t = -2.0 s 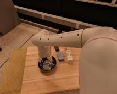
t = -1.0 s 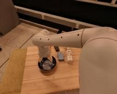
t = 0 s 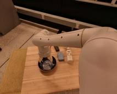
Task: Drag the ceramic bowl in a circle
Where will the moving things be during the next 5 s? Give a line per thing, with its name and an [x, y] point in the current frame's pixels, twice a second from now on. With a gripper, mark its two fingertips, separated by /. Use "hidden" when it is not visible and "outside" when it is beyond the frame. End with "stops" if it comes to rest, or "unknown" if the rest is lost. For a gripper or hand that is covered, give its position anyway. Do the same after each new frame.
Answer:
black ceramic bowl: [47, 63] [47, 63] [47, 63] [47, 63] [47, 63] [47, 63] [47, 63] [47, 63] [46, 63] [45, 62] [48, 55]
robot's right gripper: [41, 62]/[52, 61] [43, 54]/[53, 51] [47, 48]/[56, 46] [44, 51]/[54, 48] [46, 56]/[56, 53] [47, 60]/[57, 57] [48, 61]/[58, 59] [49, 62]/[58, 60] [51, 63]/[57, 62] [53, 59]/[53, 59] [54, 52]/[55, 52]

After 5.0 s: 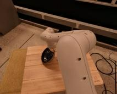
black ceramic bowl: [48, 55] [49, 52] [42, 53] [37, 54] [39, 57] [43, 58] [48, 58] [49, 56] hidden [39, 55] [41, 59]
robot's right gripper: [54, 52]/[55, 52] [53, 46]/[54, 46] [48, 48]/[48, 47] [43, 50]/[44, 50] [45, 53]/[46, 53] [50, 55]/[51, 55] [55, 55]/[56, 55] [54, 50]/[55, 50] [48, 48]/[48, 48] [44, 51]/[44, 51] [50, 56]/[50, 56]

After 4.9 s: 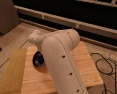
black ceramic bowl: [39, 59] [48, 60] hidden hidden [41, 56] [40, 58] hidden hidden hidden hidden hidden
robot's right gripper: [48, 56]/[49, 56] [55, 55]/[56, 54] [57, 51]/[58, 50] [53, 48]/[53, 48] [47, 52]/[47, 52] [49, 55]/[49, 55] [55, 55]/[55, 55] [56, 51]/[57, 51] [51, 53]/[52, 53] [51, 56]/[55, 53] [49, 58]/[58, 53]

